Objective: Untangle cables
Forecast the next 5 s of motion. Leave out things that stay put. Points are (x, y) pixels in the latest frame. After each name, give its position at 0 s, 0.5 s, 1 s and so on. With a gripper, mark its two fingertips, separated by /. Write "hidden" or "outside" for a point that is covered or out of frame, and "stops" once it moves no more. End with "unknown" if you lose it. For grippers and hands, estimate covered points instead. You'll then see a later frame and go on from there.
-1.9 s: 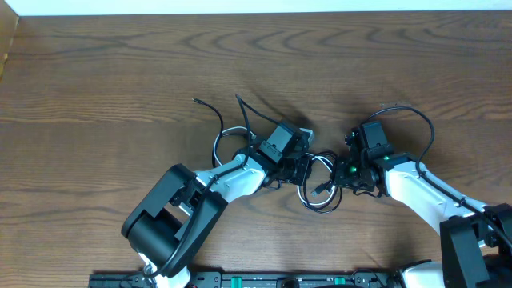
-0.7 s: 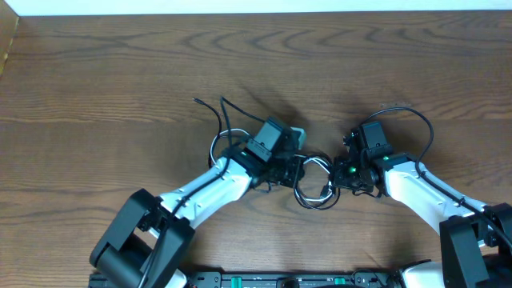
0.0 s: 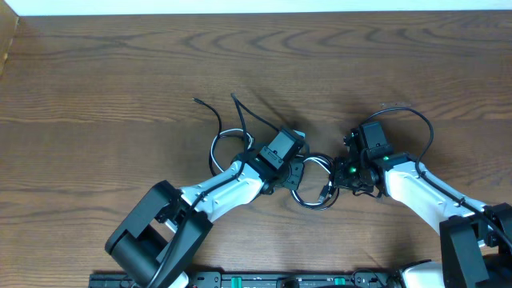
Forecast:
white cable: (280, 170) (281, 170) (282, 173) (279, 176) (277, 177) (277, 177) (271, 176) stops
robot's left gripper: (288, 169)/(300, 173) (305, 162)/(316, 167) (302, 169)/(303, 169) (303, 172)/(304, 173) (305, 177)/(306, 177) (314, 175)/(315, 175) (291, 172)/(292, 172) (295, 167)/(296, 168) (292, 175)/(295, 176) (288, 171)/(291, 172) (289, 172)/(293, 173)

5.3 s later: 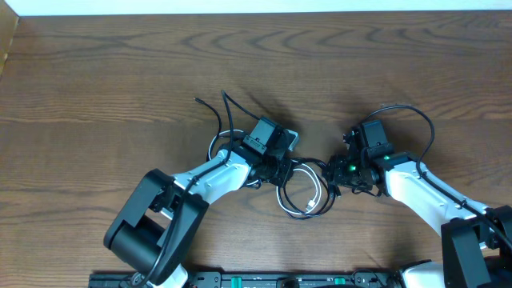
white cable: (268, 176) (268, 176) (269, 177) (274, 179) (265, 173) (251, 169) (247, 172) (246, 175) (245, 178) (245, 178) (250, 175)
black cable with thick plug: (269, 178) (269, 178) (270, 180) (273, 182) (266, 177) (253, 174) (247, 176) (244, 184) stops
robot's left gripper: (287, 173)/(292, 175) (285, 169)/(293, 172) (285, 172)/(293, 175) (298, 182)/(299, 183) (279, 170)/(281, 170) (241, 157)/(242, 157) (237, 170)/(239, 170) (209, 190)/(218, 188) (206, 172)/(217, 169) (199, 172)/(211, 169) (206, 174)/(215, 171)
robot's right gripper: (324, 173)/(339, 177) (324, 173)/(339, 177) (324, 173)/(339, 177) (324, 173)/(339, 177) (324, 173)/(339, 177) (323, 169)/(340, 174) (316, 175)/(333, 177) (309, 168)/(328, 167) (292, 174)/(317, 164) (296, 178)/(318, 169) (297, 179)/(319, 169)

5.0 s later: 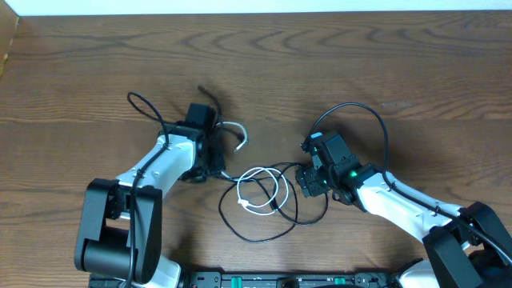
white cable: (250, 175) (253, 158) (256, 142) (256, 142) (256, 142) (256, 142) (256, 142) (256, 142) (258, 141) (262, 140) (262, 140)
black cable with slim plug: (266, 167) (272, 158) (277, 149) (277, 149) (277, 149) (277, 148) (277, 147) (278, 144) (284, 137) (302, 126) (307, 126)
black cable with thick plug: (245, 188) (238, 166) (230, 144) stops
robot's left gripper: (206, 174)/(215, 171) (226, 110)/(227, 110) (221, 102)/(236, 97) (225, 160)/(240, 157) (223, 174)/(238, 171) (223, 178)/(238, 175) (223, 178)/(238, 175) (222, 179)/(237, 176) (222, 179)/(237, 176) (222, 179)/(237, 176) (222, 184)/(237, 180)
robot's right gripper: (297, 179)/(319, 169) (298, 180)/(321, 171) (298, 179)/(321, 170) (293, 168)/(314, 161) (288, 162)/(307, 163) (279, 160)/(297, 166) (281, 153)/(290, 157) (288, 154)/(292, 156) (307, 148)/(307, 148) (349, 143)/(355, 145) (332, 136)/(348, 139)

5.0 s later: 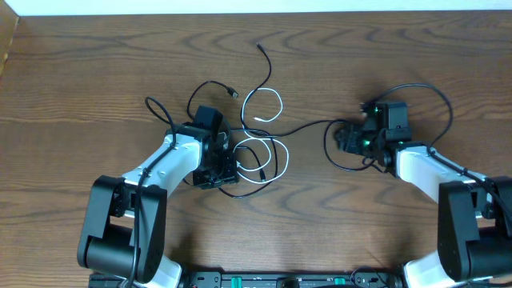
black cable with slim plug: (307, 126) (307, 126) (307, 126) (307, 126) (307, 126) (307, 126) (300, 138) (293, 150) stops
robot's right gripper: (332, 136)/(348, 139) (312, 145)/(326, 146) (311, 156)/(325, 153) (295, 125)/(319, 102) (288, 141)/(299, 111) (288, 149)/(296, 126) (295, 144)/(295, 144) (302, 137)/(302, 137) (309, 122)/(316, 116) (291, 158)/(299, 146) (291, 156)/(295, 149)

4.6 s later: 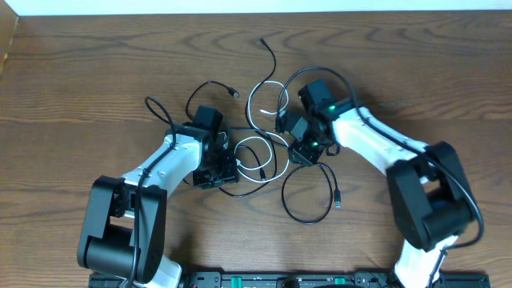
black cable with slim plug: (292, 148) (292, 148) (290, 135) (291, 129) (294, 131) stops
robot's right gripper: (291, 161)/(299, 149) (292, 155)/(293, 153) (291, 157)/(291, 157) (296, 115)/(296, 115) (316, 109)/(320, 105) (308, 136)/(334, 123) (292, 131)/(320, 137) (280, 127)/(306, 142) (276, 123)/(303, 144) (283, 105)/(316, 124) (287, 111)/(320, 128)

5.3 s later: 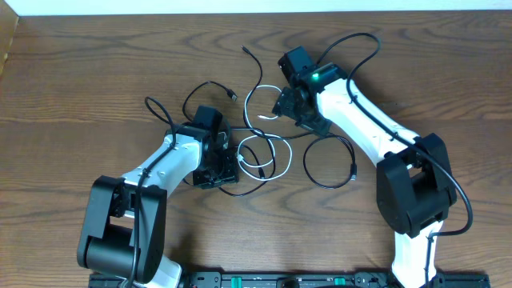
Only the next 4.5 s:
white cable: (264, 138) (264, 138) (264, 138) (264, 138) (264, 138) (265, 138) (270, 137) (273, 141) (274, 148) (274, 148)
black cable with slim plug: (297, 133) (297, 133) (297, 133) (297, 133) (296, 134) (294, 131) (306, 114) (348, 119) (399, 146) (402, 152)
black cable with thick plug: (231, 143) (231, 143) (231, 143) (231, 143) (231, 143) (232, 143) (237, 145) (241, 149) (243, 154) (243, 154)
robot's right gripper: (283, 113)/(313, 129) (278, 120)/(307, 138) (280, 123)/(305, 141) (281, 130)/(300, 143) (292, 140)/(297, 144) (297, 146)/(297, 146) (309, 113)/(309, 113) (381, 69)/(381, 69) (394, 47)/(394, 47) (412, 71)/(423, 74)

